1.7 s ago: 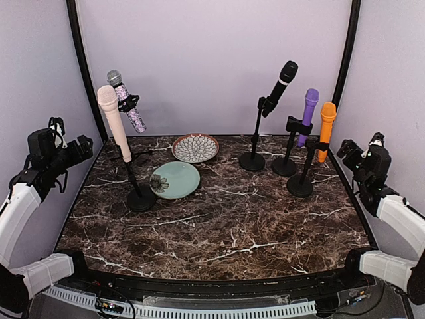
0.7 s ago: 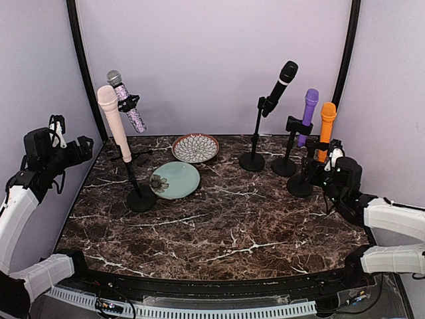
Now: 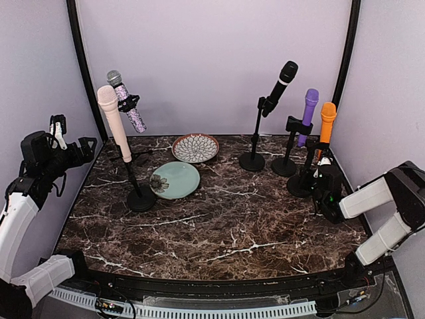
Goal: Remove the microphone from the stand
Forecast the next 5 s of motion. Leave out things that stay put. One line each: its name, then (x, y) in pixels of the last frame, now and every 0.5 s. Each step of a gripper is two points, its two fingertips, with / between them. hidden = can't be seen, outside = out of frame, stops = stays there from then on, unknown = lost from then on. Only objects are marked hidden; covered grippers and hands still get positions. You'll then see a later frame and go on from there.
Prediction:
orange microphone: (325, 130) (324, 130) (323, 129) (300, 130) (273, 132) (247, 134) (231, 140) stops
short black stand with narrow clip: (304, 173) (302, 172) (301, 171) (281, 176) (258, 181) (235, 186) (224, 193) stops
robot's left gripper: (75, 146)/(96, 140) (76, 146)/(97, 141) (76, 146)/(97, 141) (76, 146)/(97, 141) (79, 146)/(99, 141) (81, 146)/(101, 143) (82, 145)/(101, 142) (82, 146)/(102, 143) (82, 146)/(101, 143) (82, 143)/(100, 142) (114, 157)/(124, 164)
robot's right gripper: (302, 167)/(315, 172) (301, 160)/(311, 162) (300, 159)/(306, 160) (293, 162)/(299, 162) (270, 166)/(277, 164) (230, 175)/(236, 173) (216, 181)/(222, 178) (211, 184)/(225, 177) (217, 190)/(235, 180) (237, 178)/(259, 172) (255, 155)/(274, 152)

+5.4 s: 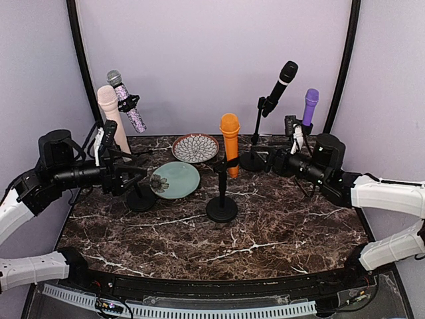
orange microphone: (231, 143) (231, 143) (231, 143) (231, 143) (231, 143) (231, 143) (232, 142) (242, 140) (263, 152) (276, 186) (269, 223)
short black stand with narrow clip: (222, 195) (222, 195) (222, 195) (222, 195) (222, 195) (222, 195) (223, 194) (223, 194) (222, 186) (218, 172) (218, 165)
robot's left gripper: (138, 159)/(147, 173) (196, 167)/(210, 183) (200, 163)/(216, 178) (201, 159)/(217, 176) (203, 163)/(220, 180) (210, 157)/(228, 176) (215, 161)/(223, 171) (216, 162)/(222, 169) (214, 160)/(220, 166) (213, 143)/(219, 148) (212, 135)/(222, 144)
robot's right gripper: (252, 149)/(269, 145) (244, 142)/(259, 134) (225, 134)/(243, 122) (217, 128)/(232, 118) (218, 126)/(229, 119) (218, 126)/(229, 119) (219, 126)/(229, 119) (225, 120)/(237, 114) (257, 119)/(270, 116) (264, 160)/(275, 160) (258, 194)/(268, 198)

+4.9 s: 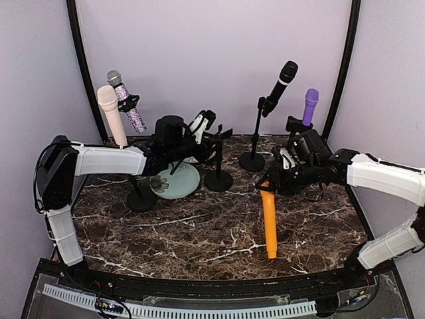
orange microphone: (269, 217) (268, 239) (271, 243) (273, 240) stops
robot's left gripper: (214, 137)/(221, 143) (207, 129)/(223, 143) (192, 138)/(209, 149) (187, 142)/(204, 152) (186, 141)/(203, 151) (184, 145)/(198, 153) (179, 144)/(191, 152) (176, 146)/(187, 156) (175, 146)/(187, 156) stops
robot's right gripper: (258, 187)/(268, 190) (256, 212)/(266, 216) (259, 218)/(271, 221) (260, 214)/(278, 218) (265, 181)/(287, 188) (287, 157)/(303, 165) (283, 152)/(295, 156) (285, 148)/(292, 151) (287, 148)/(290, 149) (291, 146)/(291, 146) (293, 148)/(295, 149)

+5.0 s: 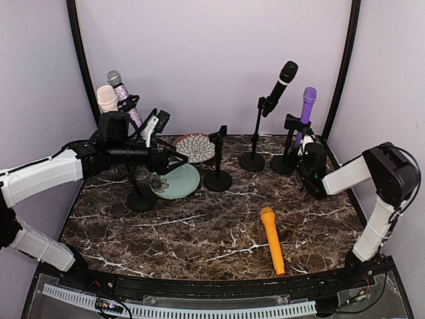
purple microphone: (305, 114) (305, 114) (305, 114) (304, 115) (302, 116) (301, 115) (304, 116) (307, 114) (293, 110) (247, 130) (220, 145)
short black stand with wide clip: (288, 146) (288, 146) (288, 146) (287, 147) (285, 148) (285, 148) (286, 148) (289, 148) (272, 150) (231, 178) (210, 192)
robot's left gripper: (175, 149)/(187, 159) (175, 150)/(186, 160) (176, 151)/(188, 161) (178, 152)/(189, 163) (178, 153)/(189, 163) (179, 155)/(190, 165) (180, 157)/(191, 167) (180, 157)/(191, 167) (177, 147)/(186, 159) (179, 151)/(184, 163) (178, 154)/(183, 168)
robot's right gripper: (293, 147)/(294, 147) (303, 138)/(320, 143) (299, 118)/(315, 118) (293, 124)/(306, 122) (291, 131)/(302, 130) (293, 128)/(302, 126) (295, 130)/(303, 128) (300, 125)/(309, 124) (283, 126)/(292, 123) (242, 150)/(249, 143) (216, 166)/(221, 158)

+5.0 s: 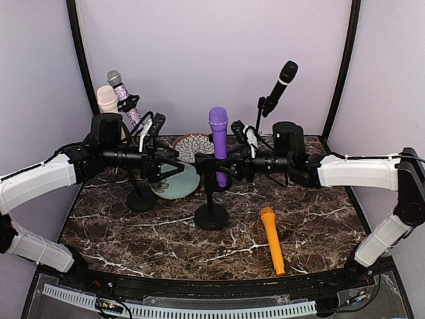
purple microphone: (220, 145) (216, 151) (226, 155) (226, 155) (226, 155) (226, 155) (226, 155) (228, 155) (235, 153) (253, 150) (282, 169)
short black stand with wide clip: (211, 192) (209, 196) (214, 197) (214, 197) (214, 197) (214, 197) (214, 197) (214, 197) (216, 196) (217, 189) (221, 178)
robot's left gripper: (178, 154)/(183, 168) (180, 157)/(185, 173) (189, 161)/(194, 181) (201, 162)/(208, 181) (205, 160)/(215, 180) (204, 163)/(214, 183) (203, 163)/(214, 183) (207, 166)/(214, 179) (208, 168)/(212, 175) (207, 162)/(211, 169) (213, 151)/(219, 157)
robot's right gripper: (216, 166)/(221, 158) (214, 174)/(216, 164) (218, 173)/(225, 153) (230, 161)/(242, 145) (222, 150)/(238, 138) (214, 137)/(228, 129) (214, 137)/(225, 131) (215, 137)/(226, 130) (218, 138)/(230, 132) (240, 126)/(254, 122) (272, 143)/(284, 143)

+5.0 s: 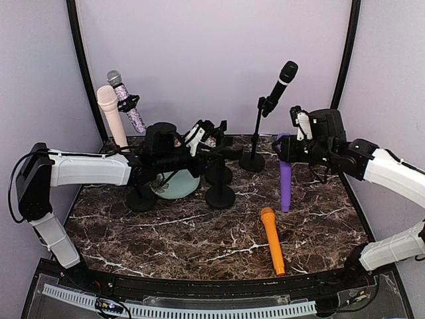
purple microphone: (285, 171) (291, 201) (291, 224) (291, 239) stops
short black stand with wide clip: (221, 177) (221, 170) (221, 167) stops
robot's left gripper: (213, 151)/(219, 156) (211, 141)/(217, 147) (207, 138)/(220, 150) (191, 138)/(204, 149) (189, 147)/(202, 158) (189, 147)/(202, 158) (189, 147)/(202, 158) (186, 149)/(199, 158) (179, 147)/(189, 157) (176, 153)/(185, 164) (176, 153)/(185, 164)
robot's right gripper: (274, 145)/(286, 145) (280, 189)/(292, 191) (280, 209)/(292, 211) (280, 212)/(292, 215) (280, 215)/(292, 218) (280, 214)/(296, 218) (283, 202)/(300, 207) (283, 166)/(302, 172) (265, 140)/(279, 145) (261, 125)/(271, 127) (255, 125)/(263, 126)

